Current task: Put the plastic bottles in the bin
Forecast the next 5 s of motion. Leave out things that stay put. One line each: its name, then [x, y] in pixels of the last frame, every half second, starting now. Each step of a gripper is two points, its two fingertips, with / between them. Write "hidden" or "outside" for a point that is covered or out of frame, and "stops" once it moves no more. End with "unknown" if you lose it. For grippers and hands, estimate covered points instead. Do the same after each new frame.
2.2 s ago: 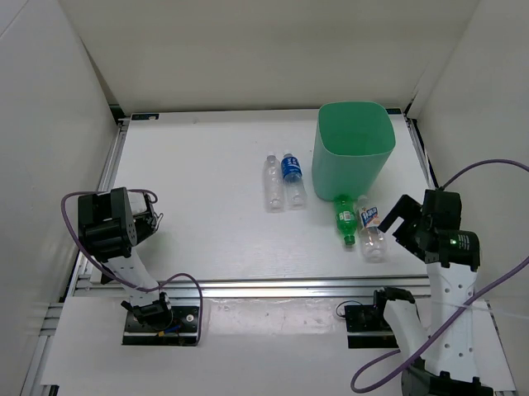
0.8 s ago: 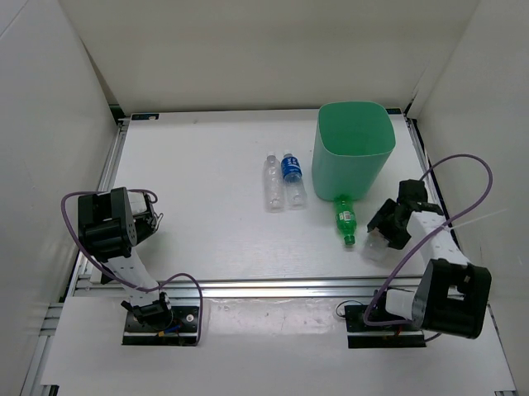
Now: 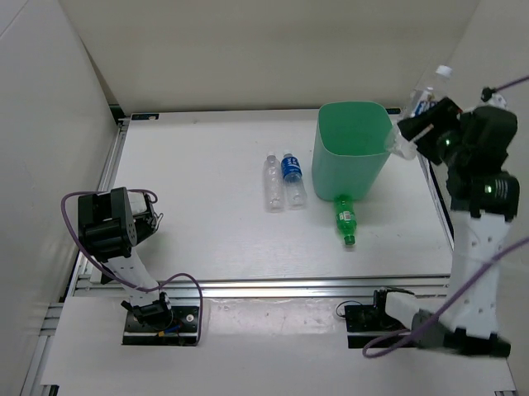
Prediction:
clear bottle with blue and orange label: [418, 114] [361, 124] hidden hidden hidden hidden hidden hidden hidden hidden hidden
green bottle: [345, 219] [345, 219] [345, 219] [345, 219] [345, 219] [345, 219] [349, 217] [356, 213] [362, 186] [356, 94] [356, 133]
robot's left gripper: [101, 282]/[101, 261] [101, 282]/[101, 261] [101, 282]/[101, 261] [101, 282]/[101, 261] [95, 252]/[99, 231] [126, 223]/[143, 201] [151, 214]/[175, 198] [162, 215]/[188, 200] [164, 214]/[189, 198] [190, 182]/[218, 171] [212, 154]/[237, 143]
robot's right gripper: [399, 122]/[417, 137] [351, 100]/[376, 116] [355, 166]/[382, 178] [334, 217]/[361, 224] [337, 221]/[365, 226] [339, 238]/[367, 244] [342, 238]/[360, 242] [348, 238]/[359, 241] [359, 221]/[369, 226] [342, 124]/[353, 129] [347, 116]/[374, 131]

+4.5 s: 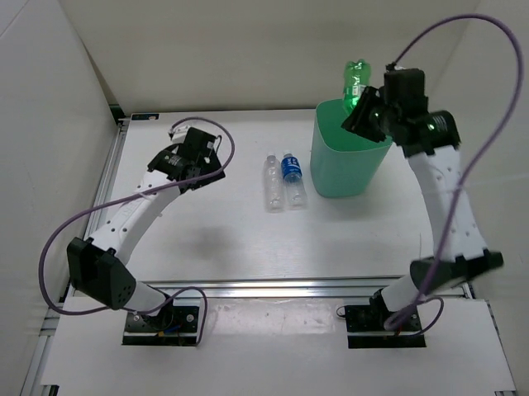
green bottle: [356, 92] [356, 131] [355, 148] stops
clear unlabelled bottle: [274, 183] [274, 183] [274, 183] [272, 185] [267, 181] [286, 143] [325, 80] [336, 115] [335, 126] [341, 127] [341, 127]
robot's left gripper: [186, 186]/[215, 175] [212, 154]/[237, 144] [247, 163]/[268, 151] [260, 176]/[281, 166] [269, 185]/[278, 179] [264, 90]/[272, 81] [321, 73]/[328, 67] [327, 99]/[344, 93] [261, 111]/[284, 107] [260, 168]/[278, 161] [283, 173]/[300, 166]
robot's right gripper: [344, 125]/[355, 129] [346, 117]/[374, 131] [348, 115]/[373, 128] [357, 118]/[384, 131] [359, 123]/[386, 137] [362, 130]/[389, 143] [383, 138]/[414, 151] [389, 147]/[422, 160] [379, 142]/[411, 153] [376, 142]/[407, 153] [383, 146]/[417, 157]

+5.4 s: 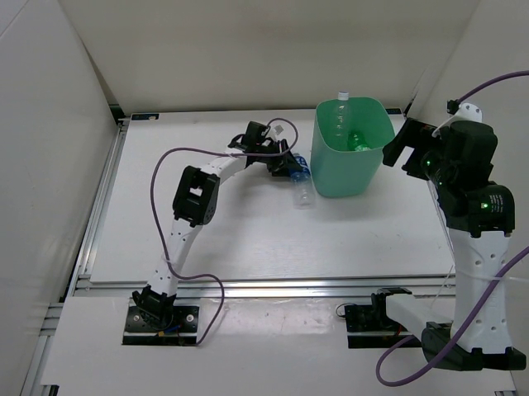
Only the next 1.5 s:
clear bottle with blue label: [302, 179] [288, 130] [327, 120] [347, 134]
robot's left gripper: [293, 174]/[301, 168] [277, 128]/[287, 122] [294, 62]/[306, 58] [318, 108]/[341, 111]
robot's right gripper: [386, 147]/[421, 158] [382, 154]/[416, 164] stops

